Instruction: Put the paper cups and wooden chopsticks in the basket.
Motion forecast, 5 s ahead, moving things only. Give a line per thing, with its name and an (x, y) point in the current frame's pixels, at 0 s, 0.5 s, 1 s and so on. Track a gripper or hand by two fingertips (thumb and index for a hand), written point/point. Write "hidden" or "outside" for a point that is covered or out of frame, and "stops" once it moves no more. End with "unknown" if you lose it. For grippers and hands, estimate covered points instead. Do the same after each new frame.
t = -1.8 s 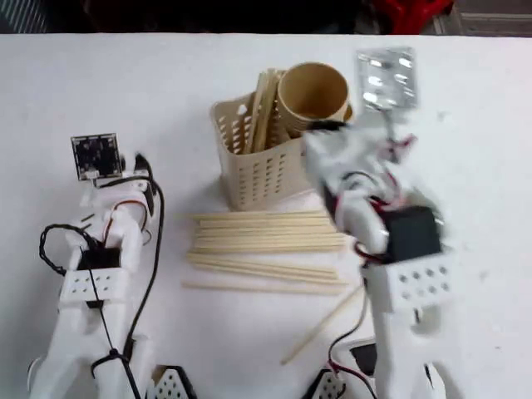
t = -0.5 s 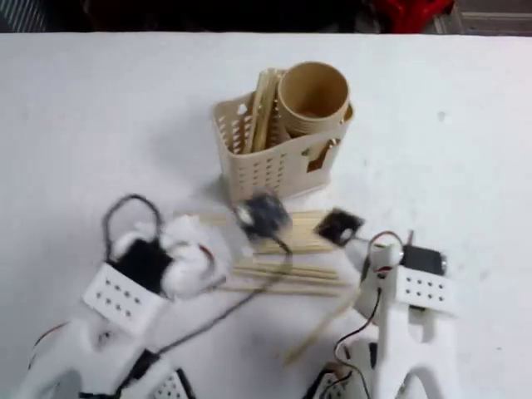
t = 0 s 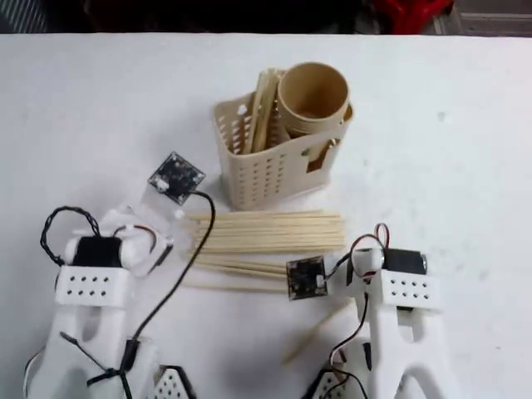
wooden chopstick: (334, 313) (334, 289) (332, 286) (303, 216) (283, 67) (282, 97) (281, 127) (283, 140) (286, 141) stops
left gripper: (161, 223)/(171, 234) (161, 224)/(172, 237) (161, 224)/(172, 237) (137, 214)/(154, 220) (135, 219)/(151, 224) (135, 219)/(151, 224) (135, 219)/(151, 224) (150, 227)/(164, 235) (175, 239)/(185, 252) (205, 244)/(213, 261) (242, 238)/(249, 256)
right gripper: (353, 304)/(352, 283) (349, 298)/(347, 287) (347, 290)/(348, 281) (322, 236)/(329, 229) (275, 71)/(288, 70) (263, 79)/(282, 75) (251, 87)/(275, 80) (278, 140)/(303, 131) (331, 222)/(356, 213) (363, 274)/(387, 266) (364, 282)/(386, 274)

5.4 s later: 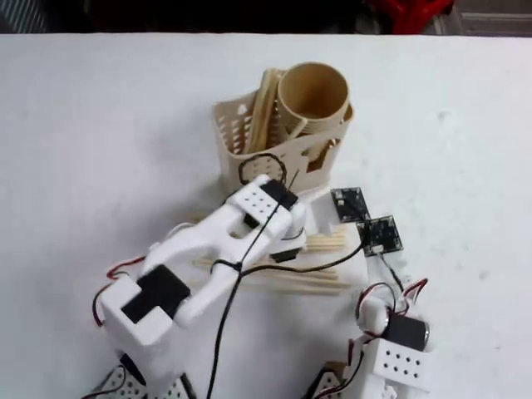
wooden chopstick: (268, 247) (268, 247) (268, 245) (266, 245) (265, 245) (263, 243) (261, 243) (261, 245) (261, 245) (261, 242) (261, 235)
left gripper: (273, 233)/(278, 253) (273, 233)/(278, 254) (273, 238)/(277, 253) (271, 235)/(275, 250) (269, 233)/(273, 247) (269, 229)/(273, 243) (262, 230)/(267, 247) (260, 235)/(264, 251) (260, 239)/(263, 252) (261, 238)/(264, 248) (263, 230)/(265, 239)
right gripper: (364, 288)/(385, 281) (372, 279)/(399, 278) stops

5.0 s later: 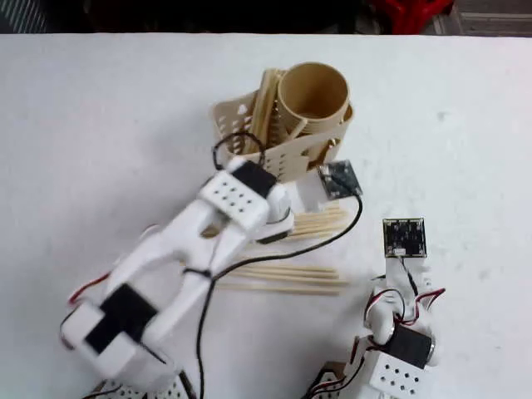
wooden chopstick: (261, 235) (269, 140) (271, 80) (250, 96) (226, 128) (226, 128) (236, 126) (247, 123) (255, 121) stops
pair of wooden chopsticks: (267, 234) (267, 234) (267, 234) (267, 234) (267, 234) (267, 234) (267, 233) (267, 232) (267, 229) (267, 209) (262, 141)
left gripper: (263, 230)/(265, 239) (266, 139)/(272, 147) (264, 70)/(275, 78) (255, 76)/(273, 84) (254, 148)/(273, 161) (264, 230)/(273, 252) (265, 229)/(271, 247) (266, 227)/(270, 241) (264, 225)/(267, 235) (255, 206)/(258, 216) (257, 130)/(265, 139)

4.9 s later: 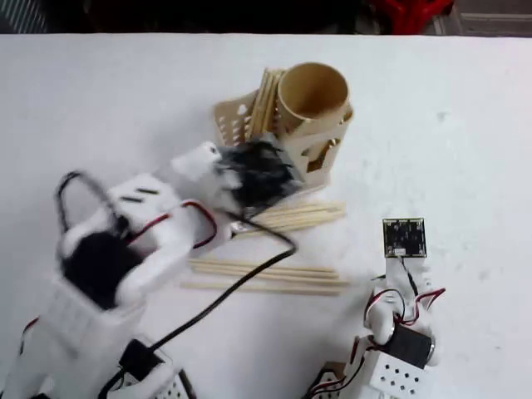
pair of wooden chopsticks: (264, 160) (252, 65) (249, 63) (251, 121) stops
left gripper: (257, 155)/(264, 165) (258, 29)/(269, 35) (252, 29)/(264, 33) (249, 40)/(263, 44) (224, 146)/(249, 156) (254, 196)/(289, 230) (302, 217)/(338, 281) (308, 235)/(342, 311) (308, 235)/(342, 306) (308, 236)/(341, 301) (306, 238)/(337, 303)
right gripper: (372, 279)/(399, 278) (372, 279)/(399, 278) (372, 279)/(399, 278) (372, 279)/(399, 278) (372, 279)/(399, 278) (372, 279)/(399, 278) (372, 279)/(399, 278) (372, 279)/(399, 278) (372, 279)/(399, 278) (372, 279)/(399, 278) (360, 279)/(387, 275)
human hand: outside outside outside outside outside outside outside (323, 319)/(308, 287) (370, 295)/(362, 272) (416, 271)/(415, 257) (335, 243)/(334, 235)

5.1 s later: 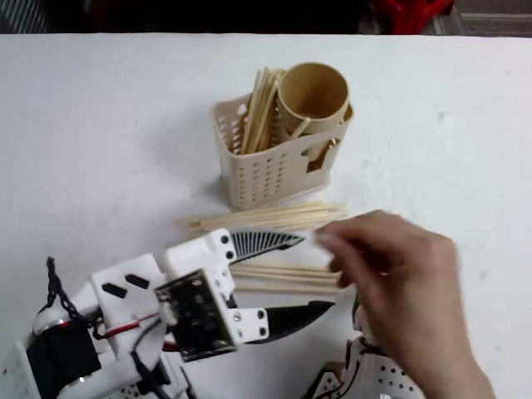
left gripper: (305, 239)/(336, 303) (292, 228)/(324, 288) (274, 228)/(305, 278) (257, 228)/(285, 267) (254, 240)/(279, 278) (252, 247)/(268, 282) (251, 240)/(265, 271) (251, 235)/(263, 263) (252, 238)/(262, 267) (254, 245)/(261, 268) (256, 253)/(261, 270)
right gripper: (357, 278)/(384, 274) (353, 278)/(380, 273) (353, 278)/(380, 273) (353, 278)/(380, 273) (353, 278)/(380, 273) (352, 284)/(378, 278) (367, 287)/(393, 284) (379, 288)/(404, 288) stops

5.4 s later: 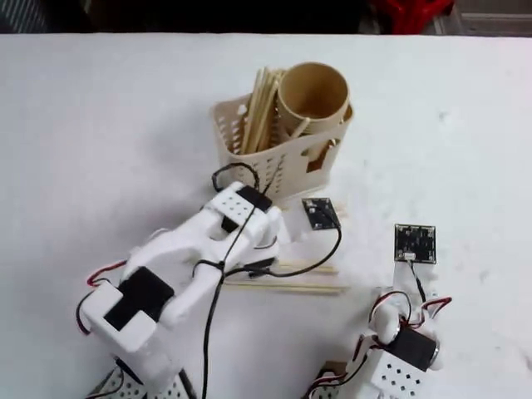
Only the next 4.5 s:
small bundle of wooden chopsticks: (262, 265) (256, 253) (241, 229) (243, 204) (241, 123) (262, 87) (263, 85) (261, 85) (259, 92) (256, 121)
left gripper: (257, 259)/(260, 271) (252, 248)/(255, 260) (238, 224)/(243, 235) (230, 206)/(237, 215) (238, 118)/(250, 126) (267, 60)/(281, 68) (269, 55)/(282, 62) (264, 57)/(278, 64) (263, 59)/(279, 66) (262, 67)/(283, 76)

